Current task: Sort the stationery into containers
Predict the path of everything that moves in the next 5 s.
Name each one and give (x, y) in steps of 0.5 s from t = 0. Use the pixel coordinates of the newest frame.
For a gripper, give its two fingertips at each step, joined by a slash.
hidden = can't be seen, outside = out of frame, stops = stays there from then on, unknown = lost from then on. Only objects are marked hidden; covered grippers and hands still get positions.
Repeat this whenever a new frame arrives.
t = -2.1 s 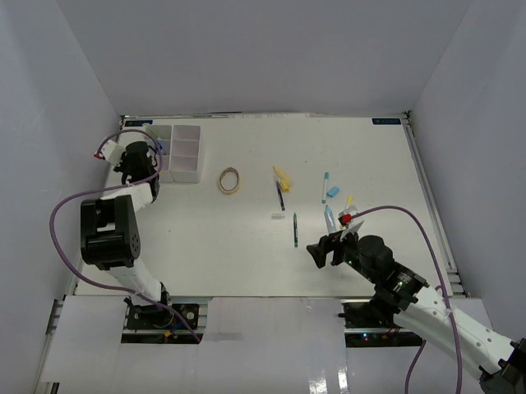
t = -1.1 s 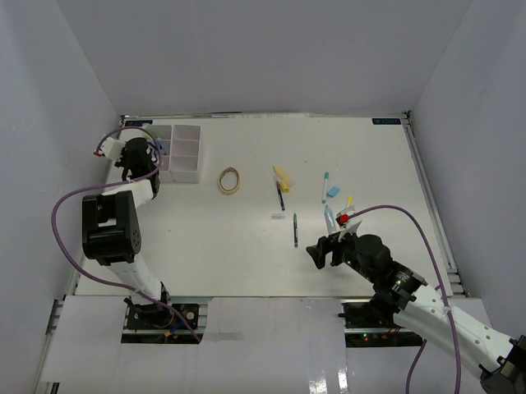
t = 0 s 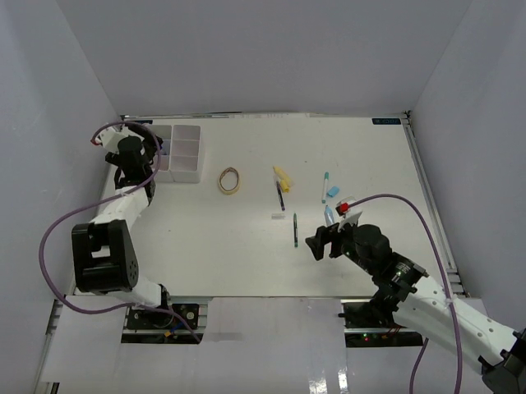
white marker with teal cap: (325, 187) (325, 187) (325, 187) hidden hidden hidden (280, 186) (260, 197) (256, 195) (218, 178) (151, 155)
robot's left gripper: (135, 152)/(151, 133) (151, 158)/(174, 147) (167, 176)/(187, 166) (167, 176)/(187, 165) (168, 177)/(187, 166) (175, 177)/(193, 167) (226, 183)/(242, 176) (257, 184)/(268, 180) (260, 184)/(262, 183) (201, 159)/(204, 158) (135, 147)/(137, 144)
robot's right gripper: (306, 239)/(328, 229) (320, 210)/(348, 210) (314, 198)/(335, 199) (312, 199)/(327, 200) (314, 195)/(328, 196) (318, 193)/(319, 193) (273, 194)/(275, 194) (267, 206)/(268, 205) (265, 209)/(271, 202) (275, 209)/(295, 196) (292, 213)/(313, 202)

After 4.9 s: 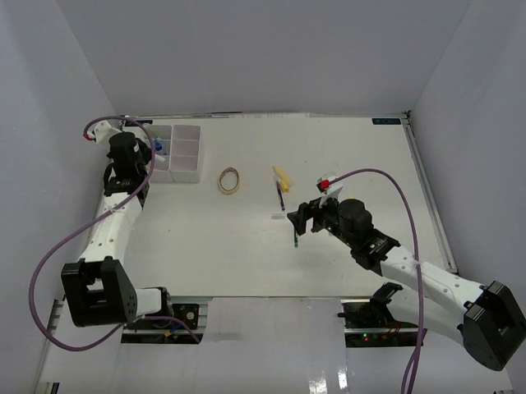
white marker with teal cap: (151, 154) (148, 159) (153, 162) hidden hidden hidden hidden hidden (154, 167) stops
white marker with yellow cap: (346, 213) (346, 213) hidden hidden (346, 213) (346, 213) (344, 213) (342, 200) (310, 178) (294, 192) (278, 191)
robot's left gripper: (141, 146)/(143, 143) (137, 150)/(139, 148) (139, 156)/(148, 145) (132, 151)/(151, 133) (188, 182)/(211, 177) (194, 183)/(216, 179) (196, 184)/(217, 179) (198, 184)/(218, 180) (237, 178)/(253, 174) (272, 181)/(288, 178) (285, 181)/(287, 180)
robot's right gripper: (288, 213)/(309, 201) (298, 212)/(319, 202) (302, 210)/(323, 200) (313, 211)/(339, 209) (331, 216)/(352, 220) (339, 212)/(351, 216) (339, 212)/(347, 215) (342, 208)/(345, 209) (308, 182)/(311, 182) (287, 195)/(289, 193) (286, 197)/(289, 194)

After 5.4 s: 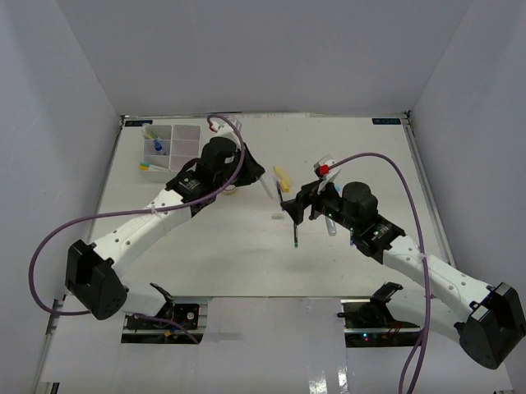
white marker with yellow cap: (265, 184) (171, 159) (146, 159) (152, 163) (155, 163) hidden hidden hidden hidden hidden hidden
blue pen: (352, 228) (352, 228) hidden hidden hidden (352, 228) (352, 228) (352, 228) (352, 229) (352, 229) (333, 223)
robot's left gripper: (258, 169)/(261, 169) (144, 153)/(146, 151) (135, 153)/(136, 150) (137, 159)/(145, 148) (125, 147)/(143, 127) (172, 176)/(191, 165) (176, 177)/(196, 167) (177, 177)/(196, 167) (177, 177)/(197, 167) (181, 177)/(200, 168) (240, 188)/(257, 183)
robot's right gripper: (281, 202)/(301, 187) (291, 211)/(312, 198) (292, 214)/(312, 200) (291, 215)/(311, 200) (298, 208)/(321, 199) (315, 212)/(340, 208) (320, 219)/(346, 219) (326, 220)/(351, 222) (340, 224)/(359, 228) (352, 222)/(354, 223) (337, 212)/(339, 212)

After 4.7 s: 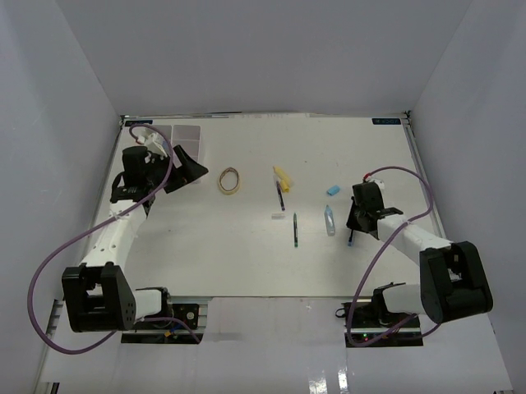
blue pen: (353, 229) (324, 220) (306, 215) (288, 205) (199, 153) (169, 125) hidden hidden hidden hidden hidden
purple pen: (279, 194) (279, 194) (279, 194) (279, 194) (279, 194) (279, 194) (279, 194) (279, 194) (279, 194) (278, 194) (265, 194)
robot's left gripper: (190, 179)/(207, 170) (259, 189)/(276, 185) (293, 198)/(307, 195) (298, 196)/(300, 196) (193, 142)/(195, 140) (160, 116)/(162, 115) (161, 124)/(172, 116) (155, 130)/(177, 118) (182, 183)/(204, 177) (181, 182)/(203, 176) (188, 185)/(209, 179)
robot's right gripper: (352, 223)/(354, 223) (324, 209)/(326, 209) (302, 210)/(303, 209) (295, 213)/(307, 205) (294, 223)/(312, 211) (290, 230)/(306, 215) (290, 231)/(306, 216) (278, 205)/(297, 194) (275, 202)/(285, 200) (279, 203)/(285, 202) (267, 202)/(268, 201)

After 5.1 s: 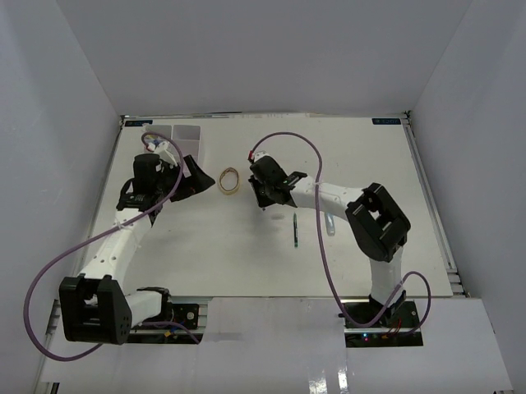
purple pen: (258, 195) (235, 187) (235, 192) (220, 173) (193, 146) (177, 129) (176, 128) hidden hidden hidden hidden
robot's left gripper: (194, 188)/(214, 181) (219, 178)/(236, 172) (230, 177)/(239, 173) (230, 174)/(232, 173) (184, 131)/(187, 129) (167, 115)/(170, 114) (170, 120)/(176, 117) (162, 123)/(182, 110) (174, 149)/(196, 139) (183, 186)/(204, 178) (191, 190)/(211, 183)
robot's right gripper: (259, 200)/(261, 199) (238, 195)/(239, 194) (237, 200)/(238, 199) (235, 204)/(243, 197) (262, 203)/(283, 188) (282, 215)/(305, 201) (285, 219)/(307, 205) (288, 225)/(312, 213) (292, 234)/(314, 227) (293, 238)/(308, 235) (297, 236)/(306, 234)

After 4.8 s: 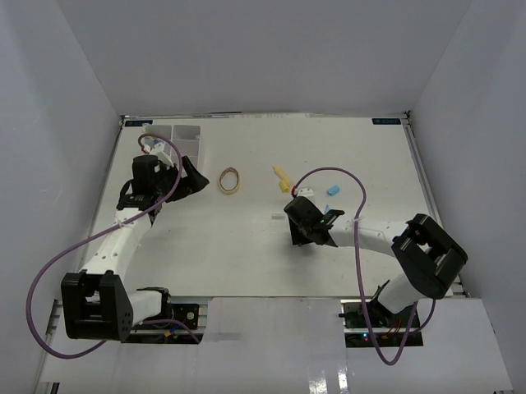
green pen: (296, 230) hidden (314, 218) (316, 219) (319, 221) (320, 222) (317, 222) (300, 224) (281, 219) (272, 212) (267, 206)
clear pen cap: (278, 216) (278, 216) (278, 216) (278, 216) (278, 216) (278, 216) (275, 218) (267, 190) (255, 174) (250, 174) (248, 174)
robot's left gripper: (187, 188)/(208, 181) (198, 192)/(219, 185) (235, 215)/(254, 201) (265, 216)/(281, 202) (271, 218)/(282, 208) (272, 219)/(280, 211) (274, 217)/(276, 215) (269, 196)/(271, 194) (248, 159)/(250, 158) (247, 168)/(248, 168) (246, 169)/(247, 169)
robot's right gripper: (296, 237)/(307, 235) (302, 235)/(304, 235) (311, 228)/(312, 227) (318, 228)/(320, 227) (321, 230)/(322, 229) (322, 231)/(323, 230) (321, 230)/(322, 230) (306, 234)/(307, 233) (283, 227)/(284, 226) (274, 213)/(275, 212) (268, 206)/(269, 205)

